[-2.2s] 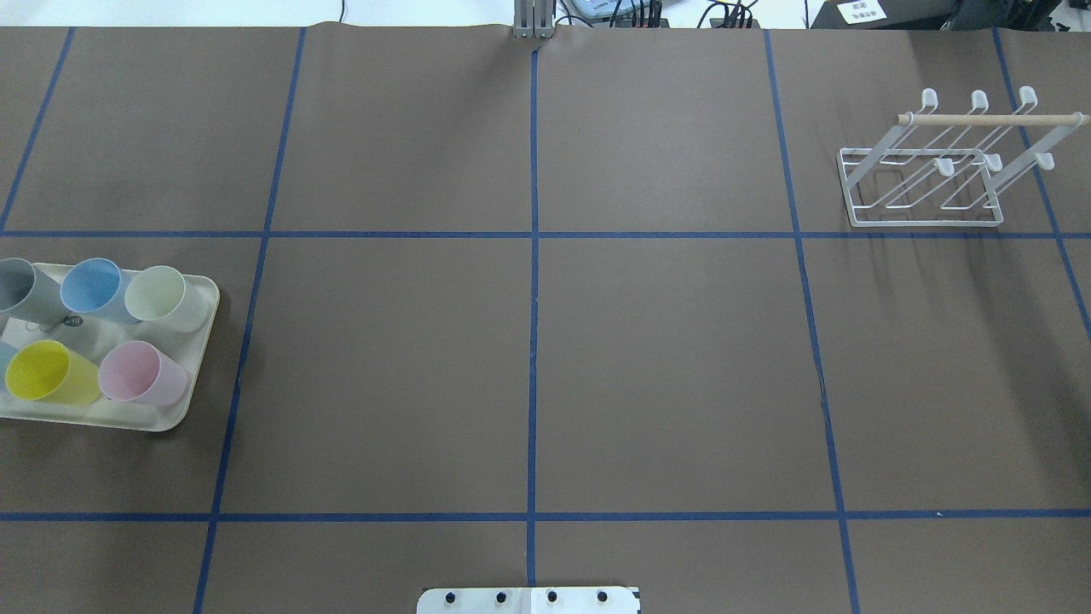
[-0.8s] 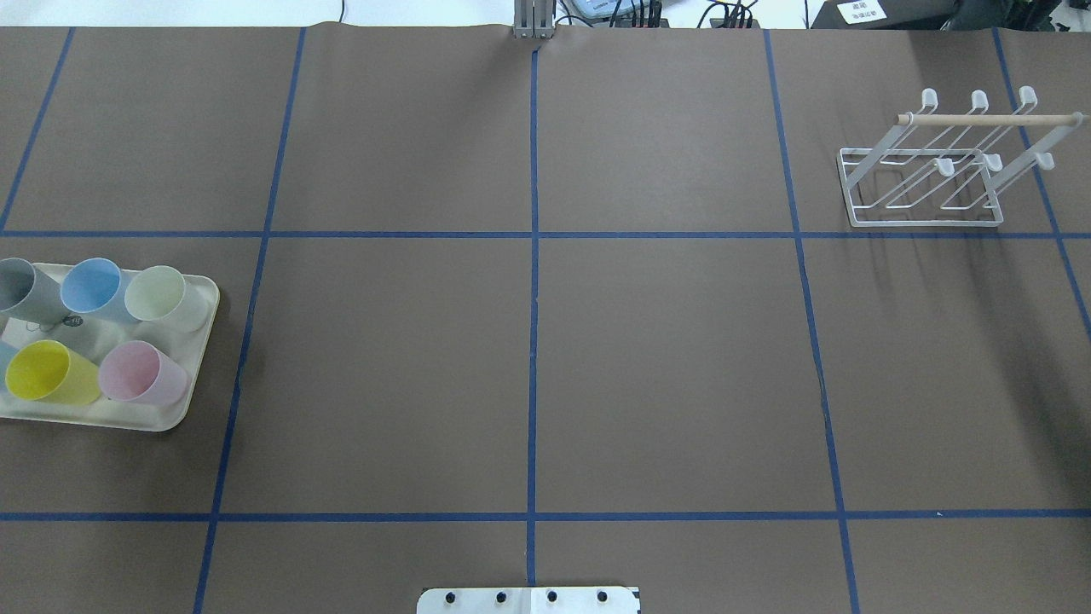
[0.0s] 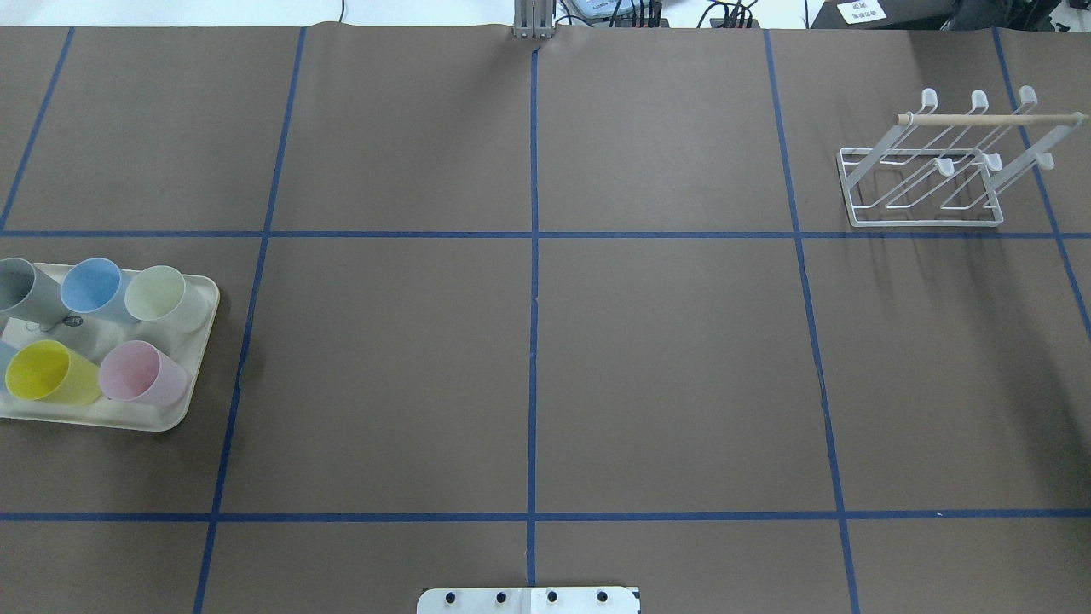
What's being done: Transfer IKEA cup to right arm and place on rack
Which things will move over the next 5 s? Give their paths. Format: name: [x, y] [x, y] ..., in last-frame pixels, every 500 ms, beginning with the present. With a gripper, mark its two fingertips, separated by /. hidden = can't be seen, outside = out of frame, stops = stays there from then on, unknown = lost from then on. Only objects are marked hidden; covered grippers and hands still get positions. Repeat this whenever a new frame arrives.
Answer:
grey cup: [29, 292] [29, 292] [29, 292] [29, 292] [29, 292] [29, 292] [28, 294] [20, 285] [4, 170] [8, 110] [83, 84]
robot's left gripper: outside outside outside outside outside outside/[0, 285] outside outside outside outside [33, 87]/[34, 86]
robot's right gripper: outside [1022, 222]/[1077, 207] [950, 257]/[1008, 242] [940, 264]/[998, 249] [940, 265]/[998, 249] [940, 265]/[998, 249] [940, 264]/[998, 249] [904, 233]/[959, 214] [822, 192]/[870, 164] [768, 176]/[811, 143] [677, 171]/[722, 147]

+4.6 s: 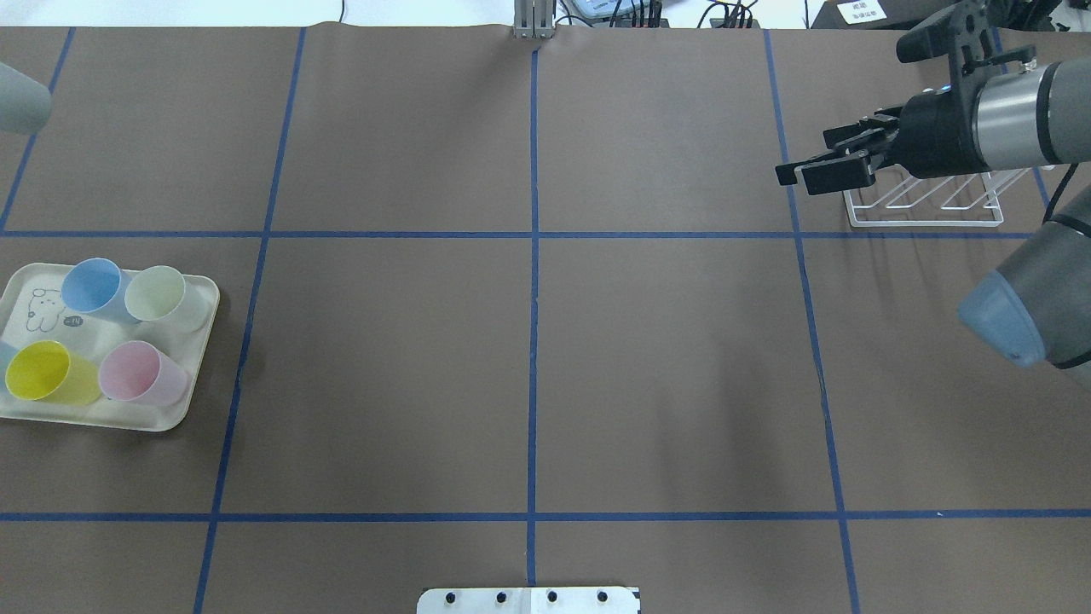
grey cup: [10, 97] [108, 79] [209, 74] [321, 97] [400, 117] [427, 128] [440, 134] [451, 143] [456, 147] [461, 150] [464, 154]
robot's left gripper: outside [66, 83]/[67, 82] [183, 99]/[184, 97] [263, 116]/[264, 114] [351, 141]/[352, 139] [375, 153]/[376, 151] [384, 157]/[385, 155] [397, 167]/[399, 165] [401, 171]/[403, 169] [409, 173]/[410, 171] [411, 174]/[412, 172]
robot's right gripper: [752, 178]/[796, 147] [650, 165]/[695, 141] [576, 148]/[624, 117] [548, 172]/[588, 128] [524, 200]/[557, 135] [513, 210]/[543, 137] [498, 218]/[525, 144] [482, 216]/[511, 140] [478, 217]/[506, 141] [472, 220]/[499, 148] [468, 222]/[492, 157]

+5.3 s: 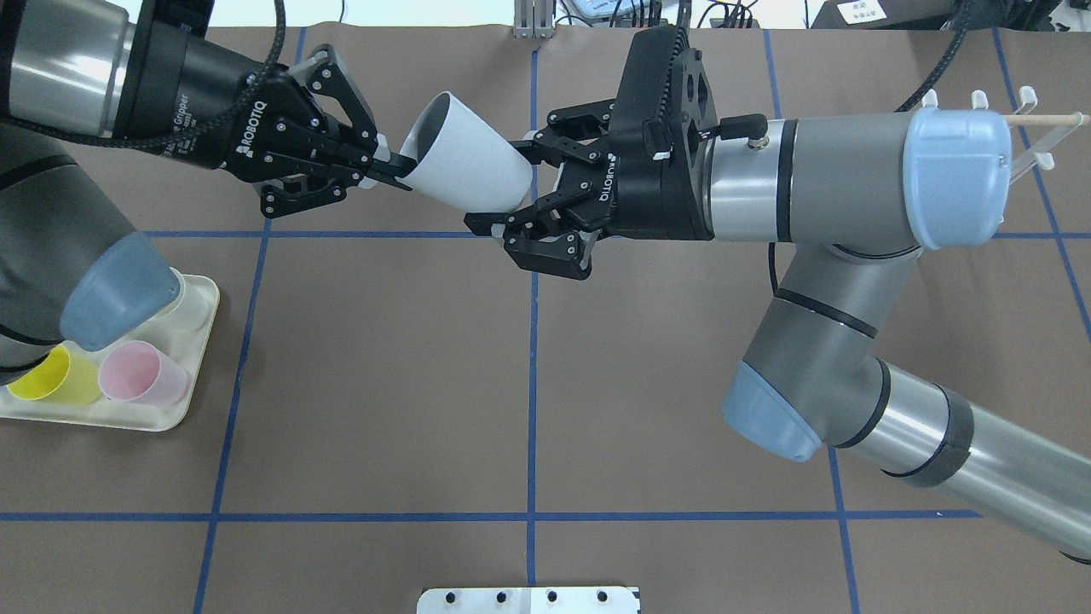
grey cup: [465, 157] [465, 157] [471, 158] [511, 129] [600, 68] [689, 24] hidden hidden [1039, 20] [1026, 38] hidden
robot's left gripper: [411, 175]/[412, 172] [412, 173]/[414, 171] [388, 196]/[421, 138] [310, 188]/[353, 111] [188, 169]/[227, 118] [69, 175]/[110, 148] outside/[2, 178] outside outside outside outside
robot's right gripper: [468, 222]/[491, 160] [469, 223]/[491, 160] [472, 223]/[494, 162] [500, 205]/[525, 149] [594, 122]/[628, 78] [727, 64]/[764, 20] [904, 27]/outside [1063, 9]/outside outside [1083, 29]/outside [1057, 60]/[1026, 20]

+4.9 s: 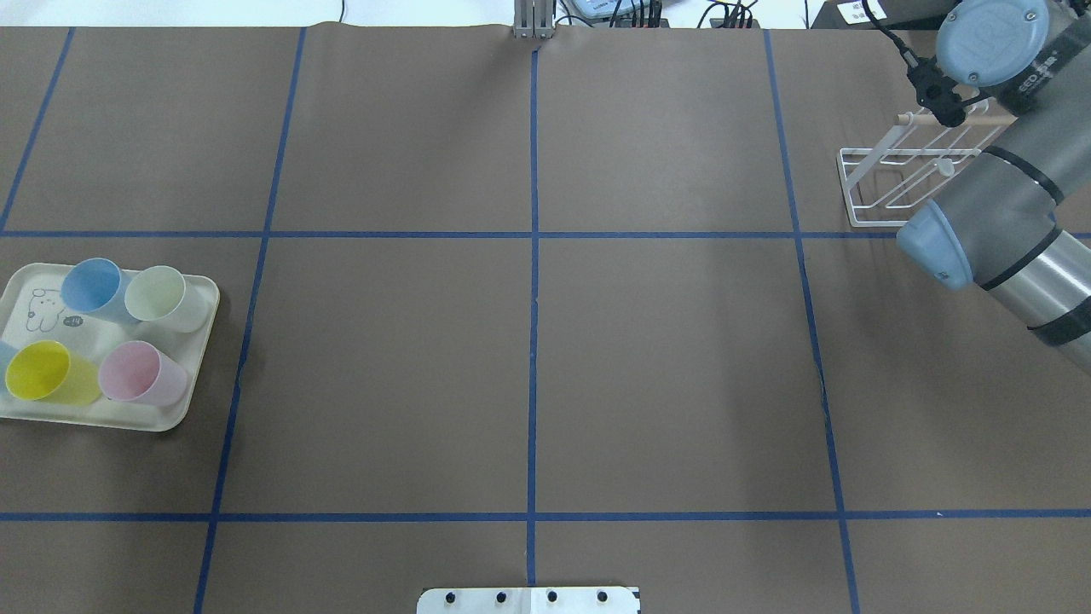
grey cup: hidden [1019, 43] [1018, 52] [1011, 69] [997, 89] [978, 110] hidden hidden hidden [960, 131] [960, 131]
robot's right gripper: [1057, 57]/[1026, 17] [1048, 67]/[1019, 28] [1038, 73]/[1010, 34] [1035, 82]/[1007, 43] [1028, 98]/[1002, 59] [1021, 112]/[990, 66] [1015, 112]/[979, 57] [1023, 90]/[983, 35] [1040, 42]/outside [982, 54]/outside [855, 127]/[903, 53]

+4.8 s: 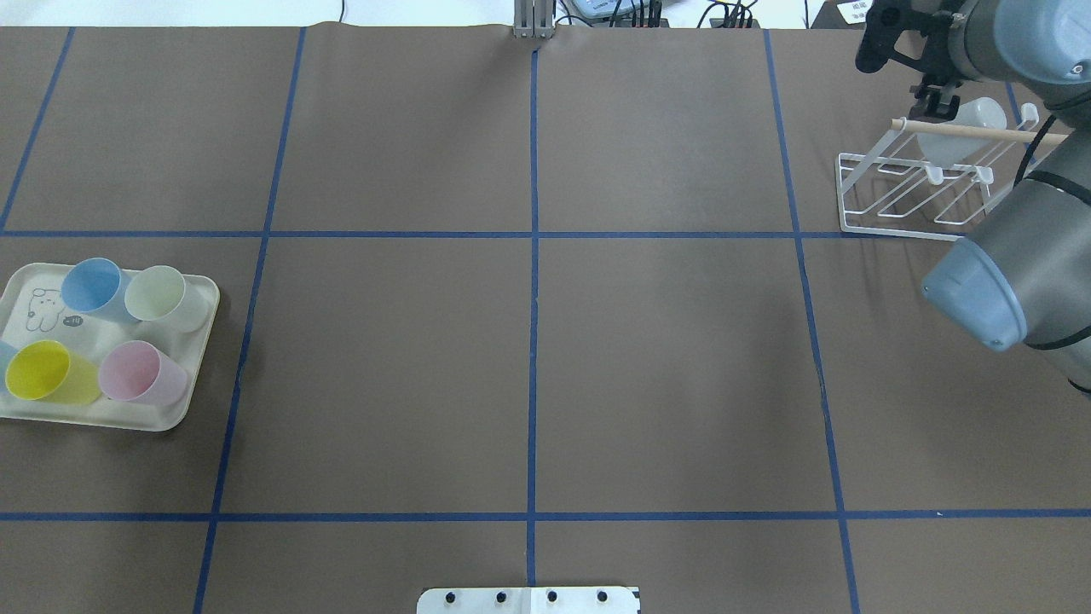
light blue cup: [3, 365] [3, 365] [3, 365] [3, 365] [3, 365] [3, 365] [3, 365] [3, 363] [3, 361] [3, 356] [5, 277]
robot's right gripper: [918, 89]/[948, 4] [773, 172]/[833, 117] [647, 245]/[715, 208] [604, 271]/[676, 235] [599, 276]/[671, 239] [602, 278]/[674, 242] [604, 279]/[675, 242] [604, 279]/[675, 242] [604, 280]/[675, 243] [599, 280]/[670, 243] [563, 251]/[634, 211]

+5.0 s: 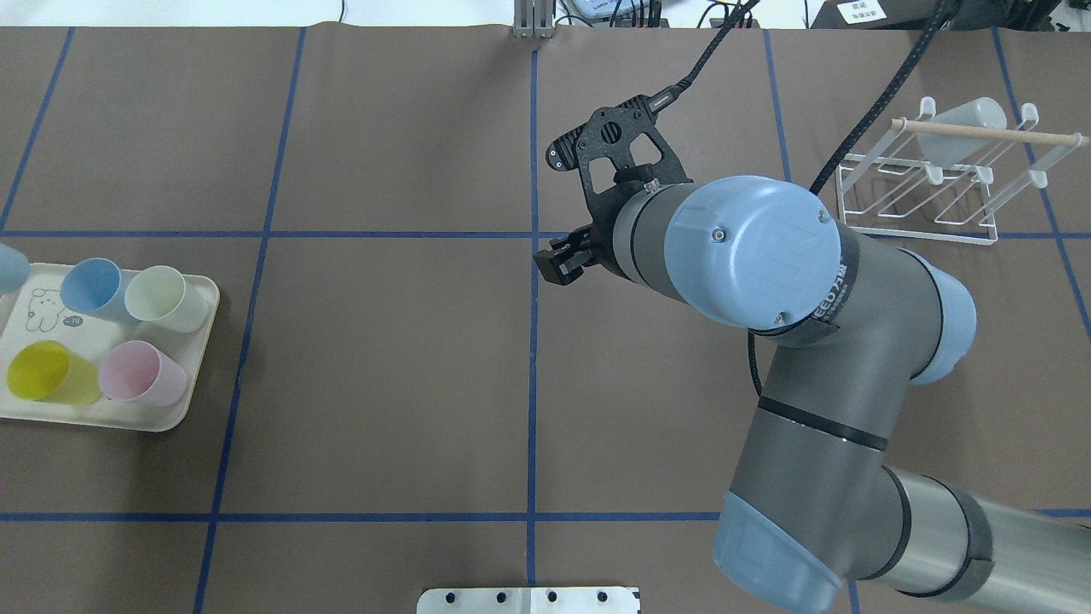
light blue cup: [5, 268] [46, 163] [123, 88] [229, 81] [287, 112] [302, 129] [317, 151] [331, 172] [344, 189] [372, 204] [394, 213]
robot's left gripper: outside outside [68, 88]/[69, 86] [201, 107]/[202, 105] [243, 132]/[244, 130] [257, 148]/[258, 147] [276, 172]/[277, 170] [294, 196]/[295, 194] [304, 208]/[305, 207] [334, 219]/[335, 218] [349, 227]/[350, 226]
robot's right gripper: [558, 249]/[629, 208] [532, 231]/[603, 187] [477, 242]/[538, 186] [430, 265]/[484, 200] [404, 277]/[456, 206] [388, 293]/[435, 216] [380, 287]/[429, 209] [380, 282]/[429, 203] [383, 277]/[430, 196] [386, 271]/[433, 190] [387, 268]/[433, 188]

